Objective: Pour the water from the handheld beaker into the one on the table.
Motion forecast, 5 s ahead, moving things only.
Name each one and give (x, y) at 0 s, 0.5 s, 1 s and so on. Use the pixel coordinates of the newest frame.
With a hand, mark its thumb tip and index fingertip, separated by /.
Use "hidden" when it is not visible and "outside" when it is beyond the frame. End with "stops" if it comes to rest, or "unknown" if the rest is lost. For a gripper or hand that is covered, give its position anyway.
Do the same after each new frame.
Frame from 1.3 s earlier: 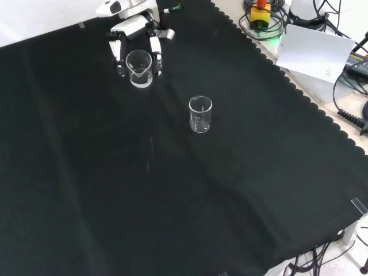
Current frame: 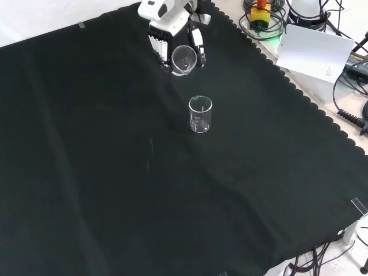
clear glass beaker: (183, 60) (190, 68) (198, 76) (200, 78) (202, 81) (203, 83) stops
five-fingered robot hand: (202, 65)/(168, 70) (208, 70)/(175, 77) (215, 75)/(182, 85) (217, 77)/(184, 88) (220, 79)/(186, 91) (221, 81)/(187, 94) (220, 82)/(187, 96) (219, 84)/(185, 96) (217, 83)/(183, 96) (219, 83)/(185, 97) (221, 83)/(187, 97)

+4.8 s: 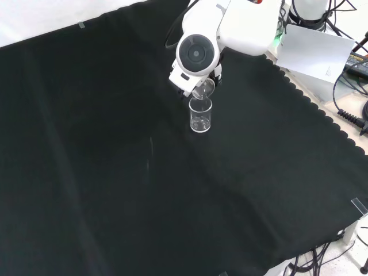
clear glass beaker: (203, 85) (204, 85) (204, 85) (204, 86) hidden hidden hidden (206, 81) (204, 80) (200, 79) (197, 77)
five-fingered robot hand: (220, 83)/(186, 97) (221, 83)/(187, 97) (221, 84)/(187, 97) (221, 85)/(188, 97) (221, 85)/(188, 97) (221, 84)/(188, 96) (222, 82)/(189, 95) (222, 80)/(189, 94) (220, 78)/(187, 92) (217, 76)/(183, 89) (213, 74)/(179, 86)

